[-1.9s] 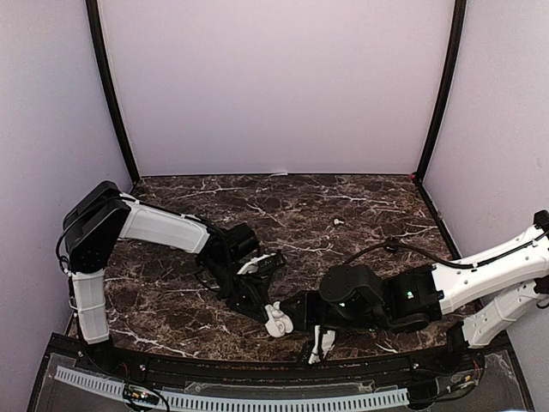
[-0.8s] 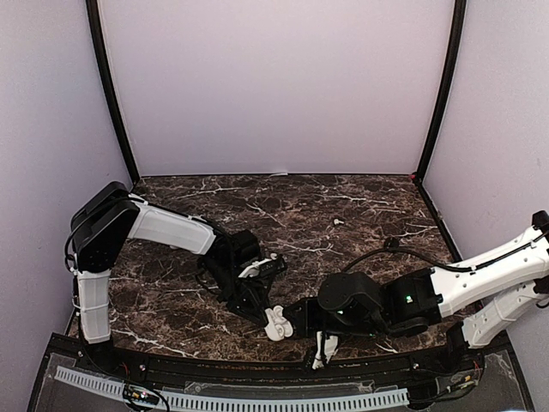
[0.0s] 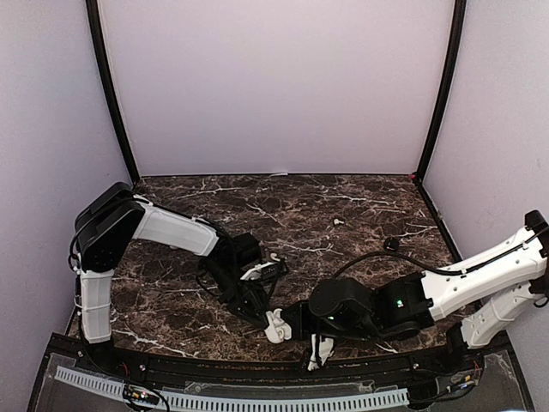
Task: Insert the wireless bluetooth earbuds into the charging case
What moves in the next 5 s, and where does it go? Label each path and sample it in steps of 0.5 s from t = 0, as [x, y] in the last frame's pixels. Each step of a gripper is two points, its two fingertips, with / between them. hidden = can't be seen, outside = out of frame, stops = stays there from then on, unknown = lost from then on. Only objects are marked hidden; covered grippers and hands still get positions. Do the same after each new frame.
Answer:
white oval charging case: [278, 326] [278, 327] [278, 327] [278, 327] [278, 328] [277, 329] [277, 316] [272, 293] [248, 268] [239, 258] [237, 259]
white earbud: [278, 313] [278, 315] hidden hidden hidden [270, 322] [269, 311] [265, 291] [241, 270] [231, 262] [230, 263]
robot's left gripper: [271, 326]/[266, 327] [272, 327]/[267, 328] [272, 327]/[267, 327] [273, 325]/[268, 326] [273, 326]/[268, 327] [270, 329]/[265, 331] [271, 316]/[266, 321] [267, 294]/[265, 302] [243, 270]/[245, 278] [234, 260]/[236, 269] [233, 262]/[236, 271]
robot's right gripper: [283, 315]/[283, 315] [282, 315]/[281, 315] [281, 314]/[277, 314] [276, 313]/[272, 314] [279, 311]/[270, 312] [287, 303]/[273, 301] [305, 310]/[301, 277] [285, 281]/[289, 269] [271, 285]/[271, 284] [256, 287]/[256, 287] [243, 280]/[243, 279]

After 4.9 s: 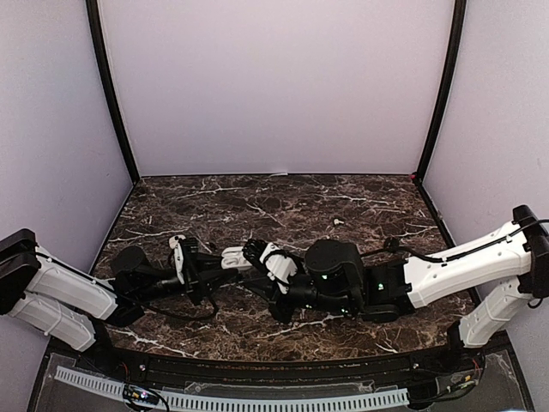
white oval charging case: [237, 258] [237, 262] [235, 264] [236, 265] [236, 266] [237, 266] [240, 260] [245, 257] [248, 260] [250, 265] [251, 265]
white earbud: [230, 262] [229, 266] [228, 268] [228, 269] [228, 270] [229, 269] [232, 262] [237, 257] [241, 260] hidden hidden
robot's left gripper: [233, 260]/[236, 269] [234, 264]/[236, 274] [233, 266]/[235, 276] [233, 267]/[235, 277] [233, 268]/[235, 277] [233, 269]/[236, 278] [233, 267]/[235, 276] [239, 260]/[240, 267] [245, 265]/[243, 271] stops
robot's right gripper: [245, 283]/[245, 282] [237, 271]/[237, 271] [234, 267]/[234, 267] [236, 264]/[236, 263] [232, 266]/[232, 265] [230, 267]/[230, 267] [240, 255]/[244, 250] [285, 224]/[287, 222] [265, 258]/[265, 258] [260, 259]/[260, 259] [269, 250]/[269, 248]

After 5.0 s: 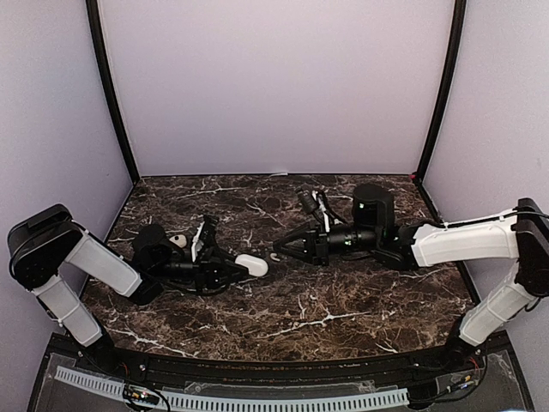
white oval charging case: [251, 265] [250, 263] [249, 262] [242, 260] [213, 253] [185, 247] [161, 252] [147, 254] [152, 249] stops
robot's left gripper: [247, 265]/[246, 270] [246, 262]/[246, 268] [245, 261]/[245, 267] [245, 262]/[245, 268] [245, 262]/[246, 267] [195, 247]/[199, 247] [155, 259]/[159, 255] [145, 258]/[149, 254] [146, 256]/[155, 243] [131, 240]/[150, 223] [151, 232]/[177, 225]
robot's right gripper: [274, 248]/[275, 246] [278, 261]/[282, 248] [285, 265]/[303, 233] [291, 264]/[306, 237] [291, 267]/[305, 242] [303, 256]/[322, 239] [303, 237]/[323, 223] [308, 242]/[329, 229] stops

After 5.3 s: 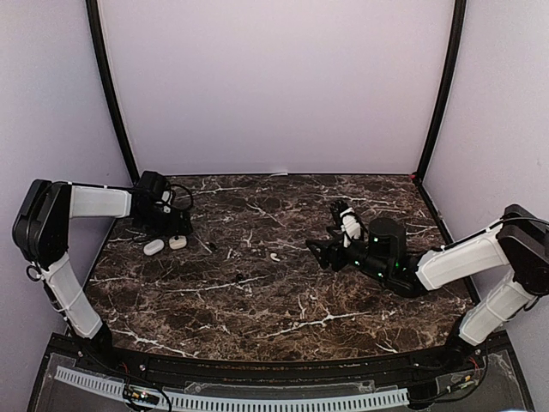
beige charging case: [178, 242] [178, 242] [180, 242] [188, 240] [205, 238] [224, 241] [241, 244] [254, 245] [257, 243] [258, 244] [266, 248]
robot's left gripper: [164, 233]/[190, 231] [163, 240]/[188, 240] [169, 241]/[187, 241] [178, 235]/[195, 234] [201, 239]/[212, 234] [230, 245]/[238, 238] [248, 250]/[254, 240] [252, 248]/[256, 236] [255, 250]/[259, 238] [254, 249]/[258, 235] [250, 257]/[259, 238]
robot's right gripper: [307, 241]/[327, 228] [307, 242]/[327, 228] [307, 242]/[327, 228] [307, 242]/[327, 228] [312, 240]/[334, 226] [311, 239]/[335, 220] [278, 269]/[295, 249] [253, 261]/[273, 244] [250, 253]/[263, 242] [254, 249]/[260, 244] [265, 255]/[270, 250]

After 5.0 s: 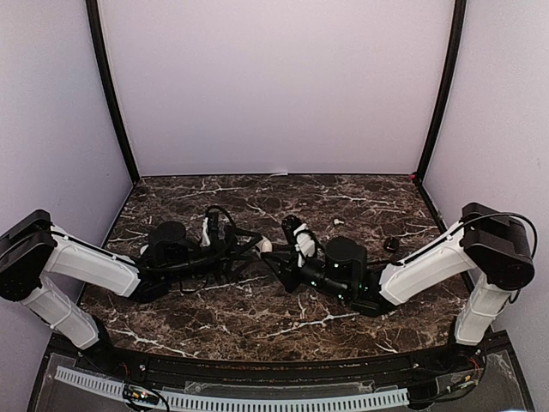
beige charging case: [264, 247] [285, 254] [294, 265] [290, 272] [278, 283] [267, 294] [264, 295] [260, 296] [256, 296] stops
robot's left gripper: [252, 258]/[261, 238] [224, 229]/[235, 229] [223, 238]/[233, 262] [242, 254]/[242, 281] [250, 277]/[243, 307] [254, 289]/[249, 315] [255, 289]/[250, 312] [255, 288]/[252, 308] [254, 291]/[253, 301] [255, 291]/[253, 305] [254, 295]/[253, 303]
robot's right gripper: [262, 254]/[268, 250] [287, 260]/[290, 255] [300, 269]/[303, 263] [295, 274]/[297, 268] [287, 287]/[288, 281] [274, 301]/[275, 295] [270, 299]/[270, 293] [267, 300]/[267, 294] [262, 300]/[262, 294] stops

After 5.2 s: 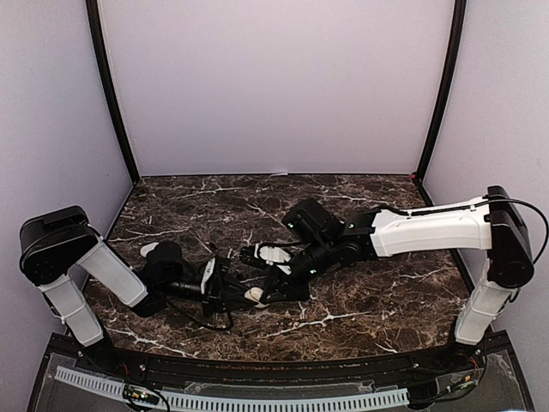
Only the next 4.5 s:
beige charging case: [256, 297] [256, 293] [258, 295] [258, 295] [256, 288] [254, 282] stops
robot's left gripper: [254, 295]/[253, 303] [255, 291]/[253, 299] [253, 295]/[252, 304] [253, 296]/[251, 304] [252, 288]/[251, 296] [249, 284]/[249, 292] stops
robot's right gripper: [262, 300]/[263, 294] [265, 293]/[265, 287] [287, 263]/[289, 259] [285, 270]/[288, 260] [316, 236]/[322, 230] [334, 206]/[343, 203] [328, 208]/[337, 205] [331, 218]/[341, 216] [329, 221]/[337, 219] [331, 224]/[338, 223]

